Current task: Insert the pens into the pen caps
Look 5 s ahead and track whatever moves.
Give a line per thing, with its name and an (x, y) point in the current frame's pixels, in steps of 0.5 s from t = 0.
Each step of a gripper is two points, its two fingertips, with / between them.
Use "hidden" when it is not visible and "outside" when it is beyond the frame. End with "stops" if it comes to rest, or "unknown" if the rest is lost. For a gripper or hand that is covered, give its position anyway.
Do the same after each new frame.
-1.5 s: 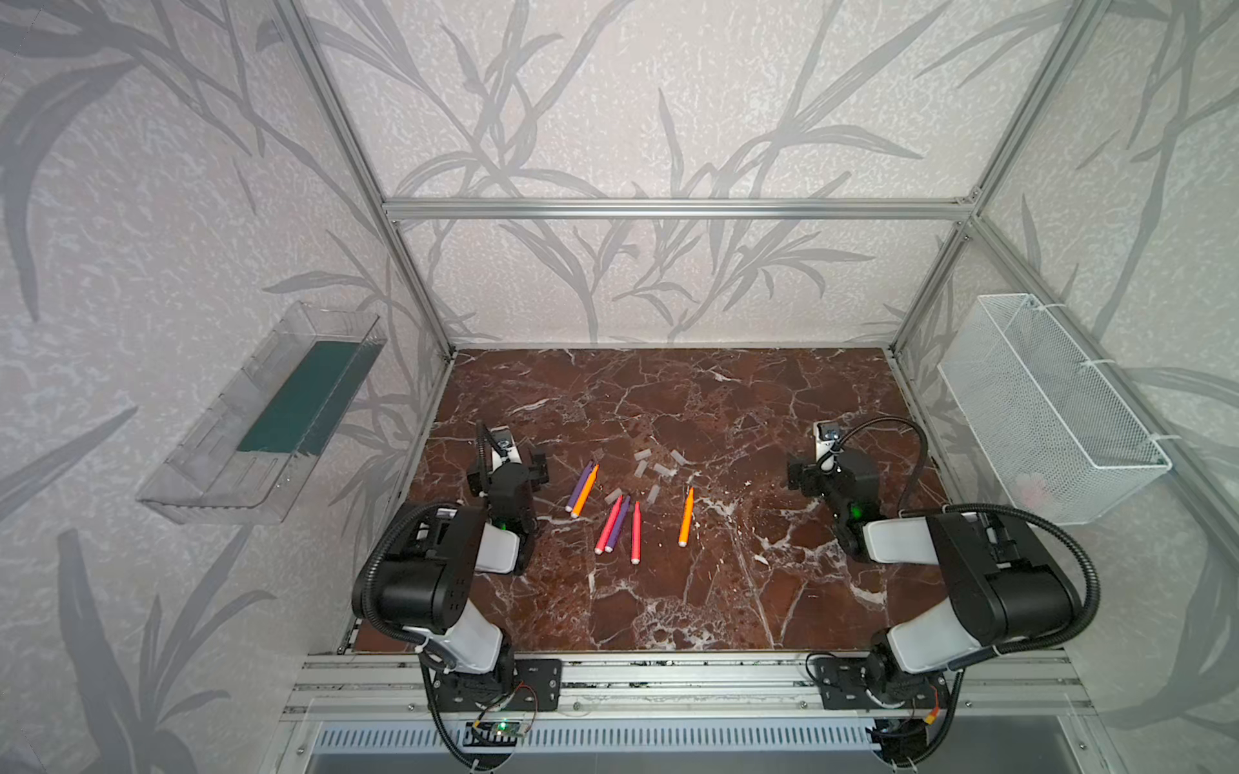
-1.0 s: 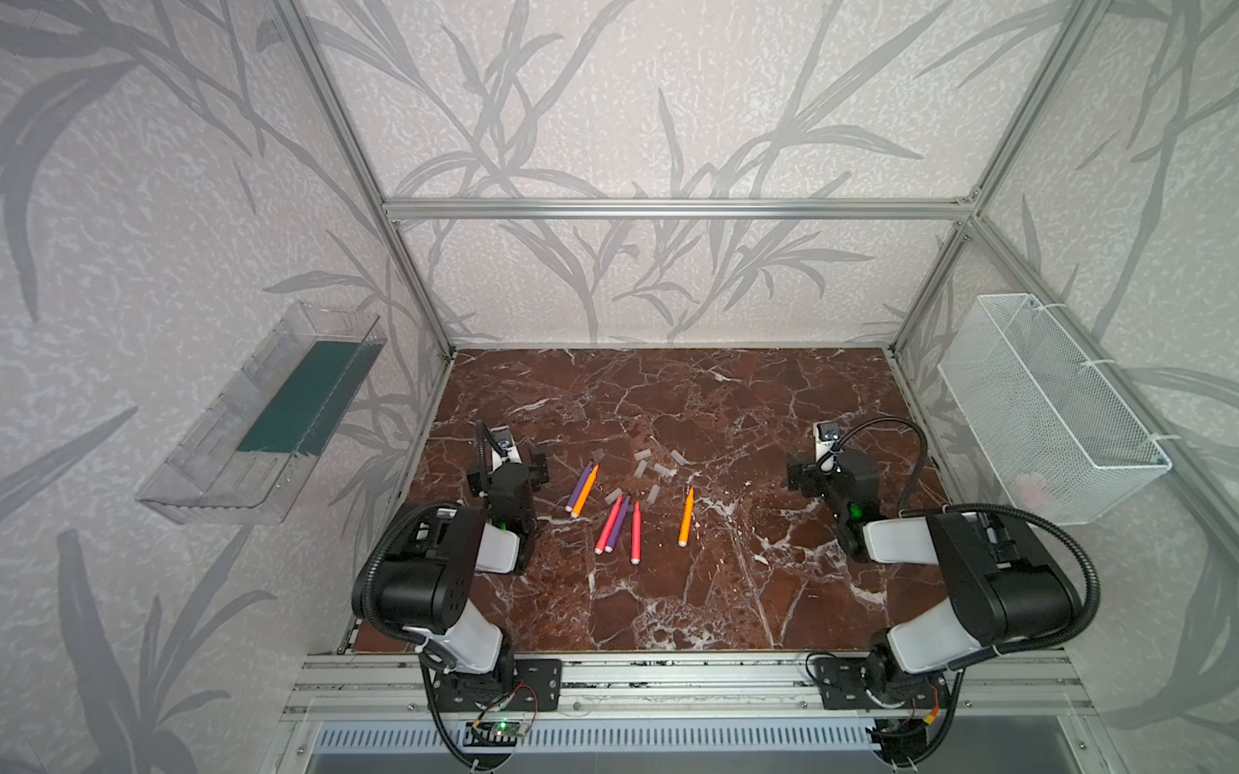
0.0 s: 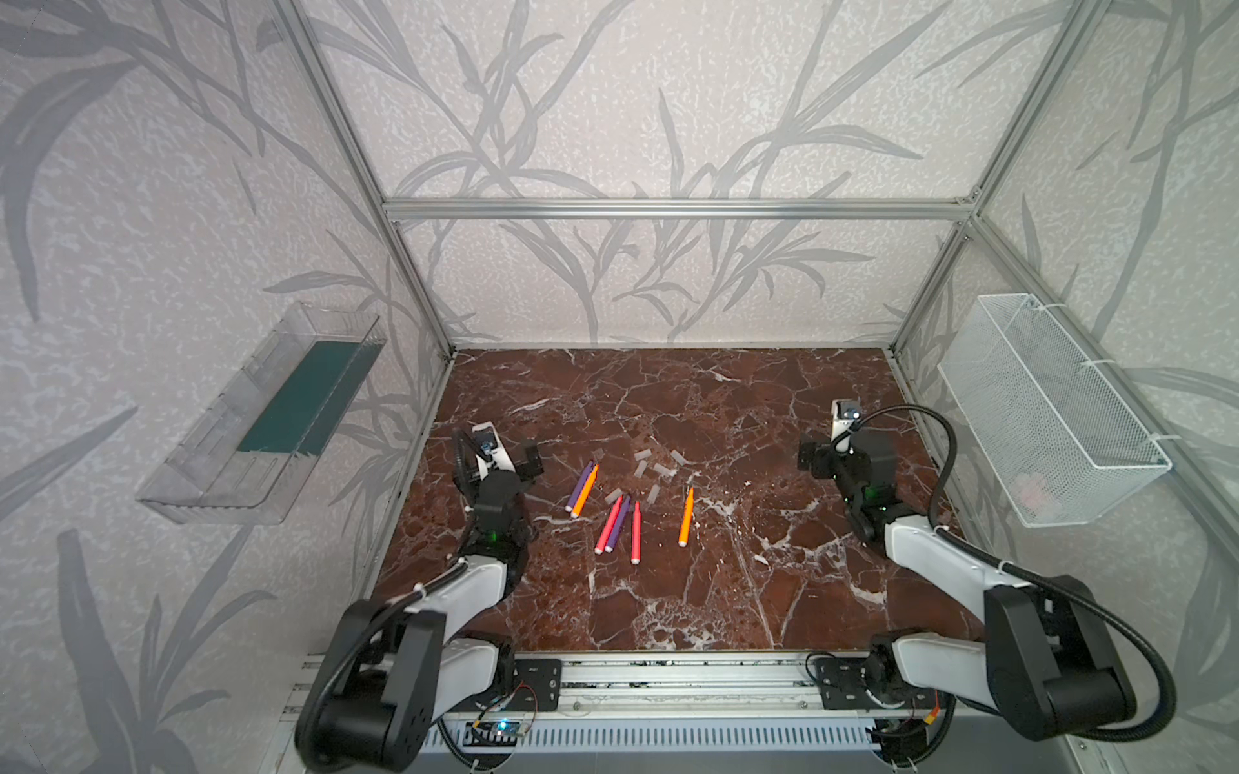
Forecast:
orange pen: (685, 517) (685, 517) (685, 517) (685, 517) hidden hidden hidden (685, 517) (685, 517) (685, 517) (659, 507)
robot's left gripper: (468, 449)/(519, 433) (496, 445)/(542, 429) (603, 476)/(633, 474) (676, 500)/(706, 507) (682, 521)/(704, 528) (680, 526)/(697, 531) (678, 527)/(693, 532) (682, 528)/(696, 533) (681, 523)/(695, 527) (682, 514)/(697, 518) (684, 513)/(689, 515)
robot's right gripper: (803, 433)/(851, 432) (818, 451)/(855, 467) (779, 463)/(813, 477) (773, 463)/(808, 474) (783, 468)/(816, 478) stops

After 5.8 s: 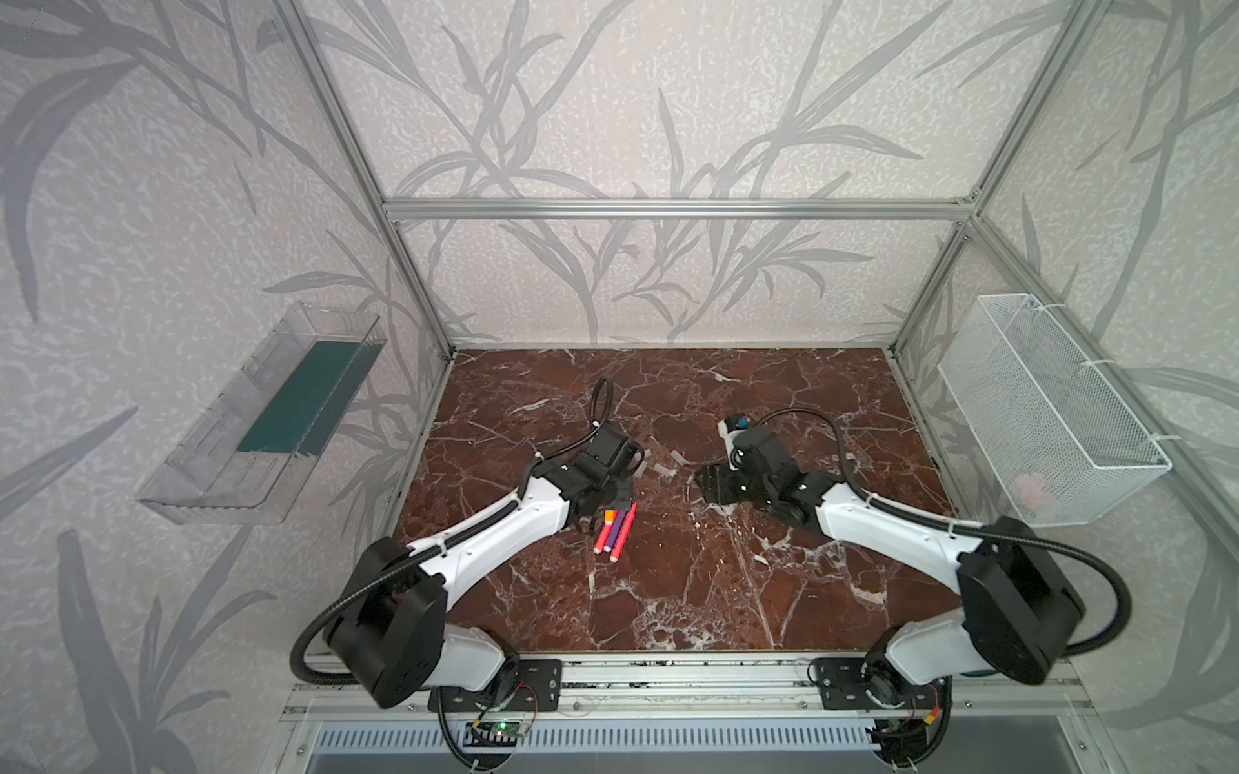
orange pen: (618, 491) (620, 494) (622, 497) (623, 499) (623, 499) (623, 499) (623, 499) (623, 499) (636, 505) (664, 513) (687, 519)
translucent pen cap: (678, 459) hidden hidden hidden hidden hidden hidden hidden hidden hidden (729, 457)
robot's left gripper: (611, 488)/(616, 488) (598, 491)/(603, 490) (620, 498)/(625, 498) (626, 498)/(630, 498) (625, 498)/(630, 498) (625, 498)/(630, 498) (625, 499)/(630, 498) (626, 498)/(631, 498) (635, 502)/(640, 502) (668, 508)/(672, 509) (694, 517)/(698, 518)
robot's right gripper: (697, 475)/(727, 471) (674, 470)/(696, 464) (661, 460)/(682, 451) (665, 459)/(681, 451) (671, 458)/(681, 455) (673, 459)/(684, 455) (672, 458)/(684, 454) (673, 457)/(678, 455) (695, 464)/(700, 464) (704, 455)/(708, 456) (733, 453)/(736, 454)

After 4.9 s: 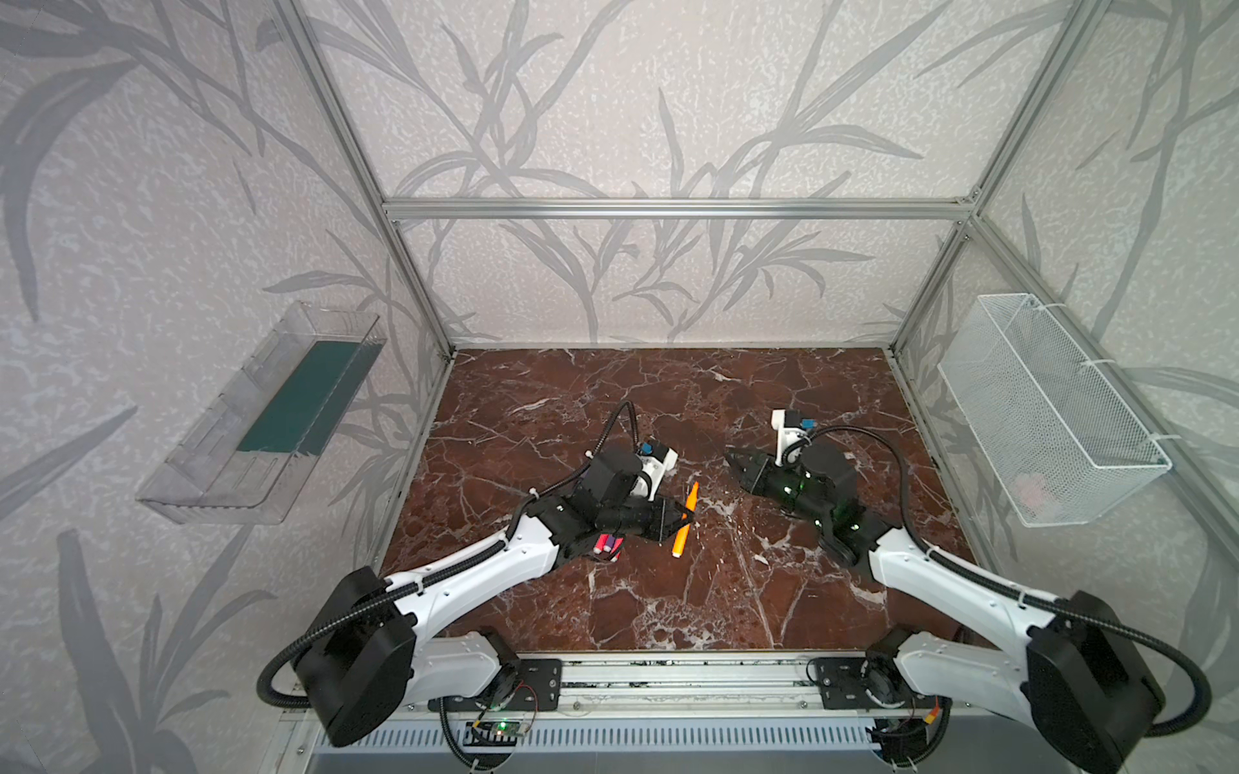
translucent pen cap: (730, 457) (723, 461) (718, 461) (714, 459) (712, 459) (709, 461) (704, 465) (700, 467) (694, 468) stops
robot's left gripper: (690, 517)/(694, 518) (703, 517)/(706, 518) (702, 510)/(705, 512) (699, 505)/(703, 507) (701, 504)/(704, 506) (700, 503)/(704, 505) (699, 495)/(703, 496) (695, 493)/(698, 494) (691, 497)/(695, 498) (686, 492)/(690, 493) (683, 491)/(687, 491)
robot's right gripper: (726, 452)/(729, 453) (728, 456)/(731, 457) (709, 455)/(712, 455) (712, 457)/(715, 458) (710, 455)/(712, 456) (706, 459)/(708, 460) (702, 464)/(704, 464) (696, 465)/(699, 465) (693, 470)/(696, 469) stops

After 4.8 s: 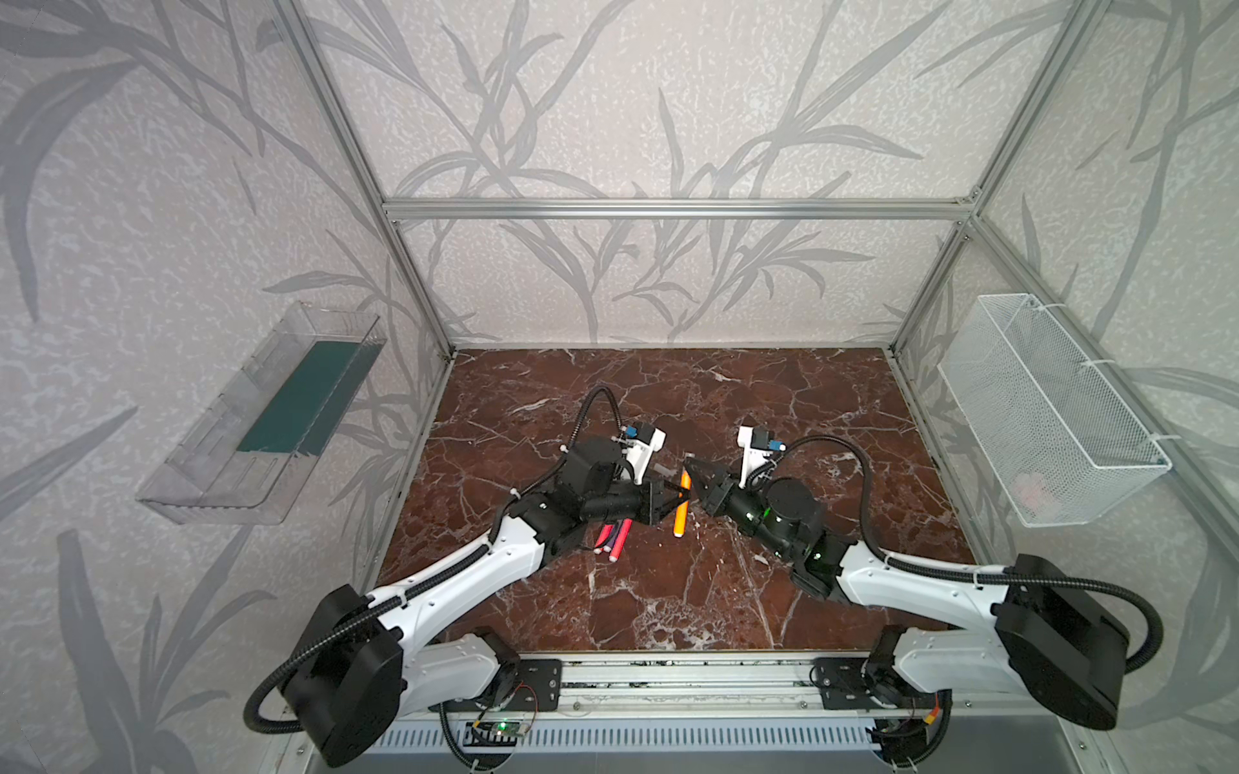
orange pen: (681, 503) (683, 505) (688, 477) (718, 470) (744, 484) (749, 484) (749, 484) (749, 484) hidden hidden hidden
translucent pen cap: (687, 464) (685, 466) (688, 444) (709, 433) hidden hidden (751, 461) (751, 461) hidden hidden hidden
robot's left gripper: (683, 490)/(686, 491) (683, 492)/(686, 493) (668, 462)/(672, 462) (734, 459)/(738, 460) (748, 477)/(752, 478) (742, 479)/(764, 480) (696, 460)/(733, 465) (609, 494)/(645, 500) (608, 530)/(635, 534) (624, 533)/(647, 537) (625, 533)/(647, 538)
robot's right gripper: (685, 464)/(688, 464) (685, 466)/(688, 466) (702, 464)/(734, 461) (782, 471)/(818, 482) (793, 477)/(833, 488) (793, 478)/(834, 489) (793, 479)/(833, 488) (741, 475)/(778, 475) (705, 471)/(737, 469) stops

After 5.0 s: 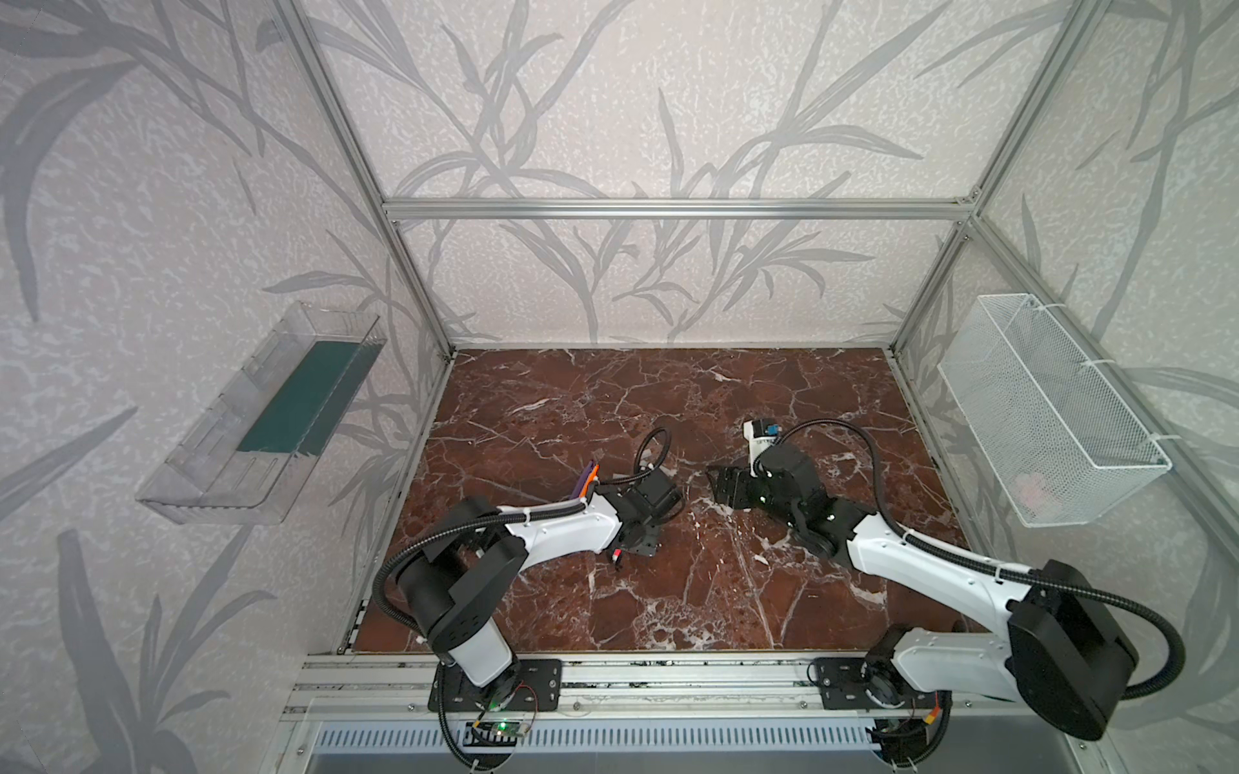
pink pen: (625, 532) (635, 532) (635, 530) (635, 530) (635, 530) (635, 530) (637, 532) (623, 517) (608, 508) stops
robot's left gripper: (625, 533)/(647, 538) (631, 532)/(649, 536) (637, 522)/(653, 525) (634, 525)/(651, 529) (631, 528)/(649, 532) (637, 526)/(650, 529) (640, 526)/(645, 528) (620, 501)/(625, 501) (607, 501)/(612, 501) stops
robot's right gripper: (708, 469)/(741, 467) (708, 467)/(740, 465) (709, 466)/(741, 464) (710, 466)/(742, 464) (710, 466)/(742, 464) (710, 468)/(743, 466) (711, 468)/(743, 467) (667, 470)/(693, 463) (645, 475)/(670, 463) (646, 488)/(668, 475) (647, 488)/(667, 477)

